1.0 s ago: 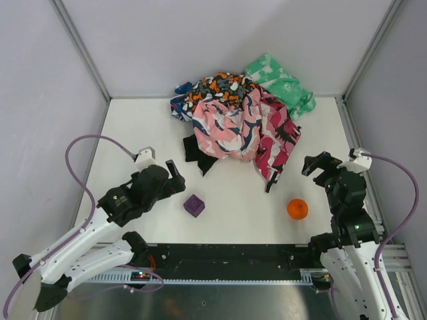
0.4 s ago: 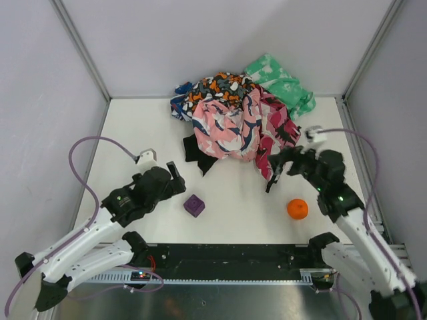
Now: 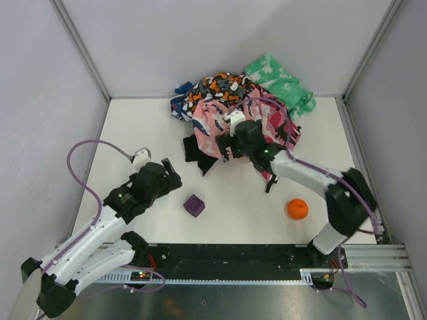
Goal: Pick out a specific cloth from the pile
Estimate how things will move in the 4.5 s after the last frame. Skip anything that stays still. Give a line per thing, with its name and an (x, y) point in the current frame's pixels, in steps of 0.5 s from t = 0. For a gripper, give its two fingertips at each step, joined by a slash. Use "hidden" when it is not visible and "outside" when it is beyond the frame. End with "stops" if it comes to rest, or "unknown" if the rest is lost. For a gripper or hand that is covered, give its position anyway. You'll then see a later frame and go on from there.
black cloth: (208, 143) (208, 143) (212, 142) (218, 140) (214, 125) (161, 105) (147, 113) (144, 132) (146, 138) (147, 139)
light pink patterned cloth: (227, 127) (231, 121) (245, 112) (246, 112) (247, 114) stops
orange and black camouflage cloth: (219, 92) (219, 90) (223, 85) (224, 85) (226, 85) (225, 87) stops
blue patterned cloth: (188, 103) (188, 103) (193, 101) (191, 101) hidden (199, 107) (195, 108) stops
left gripper: (165, 159)/(149, 164) (174, 142)/(162, 147) (204, 118)/(208, 138) (219, 113)/(221, 131) (214, 110)/(212, 117) (167, 87)/(161, 96) (154, 94)/(150, 100) (148, 107)/(144, 110) (157, 113)/(146, 121) (157, 112)/(141, 123)
right gripper: (224, 159)/(238, 157) (220, 121)/(230, 131) (244, 97)/(247, 109) (248, 97)/(250, 110) (249, 97)/(251, 109) (249, 98)/(251, 110) (262, 115)/(272, 127) (273, 143)/(288, 148) (291, 154)/(301, 164) (296, 160)/(308, 169)

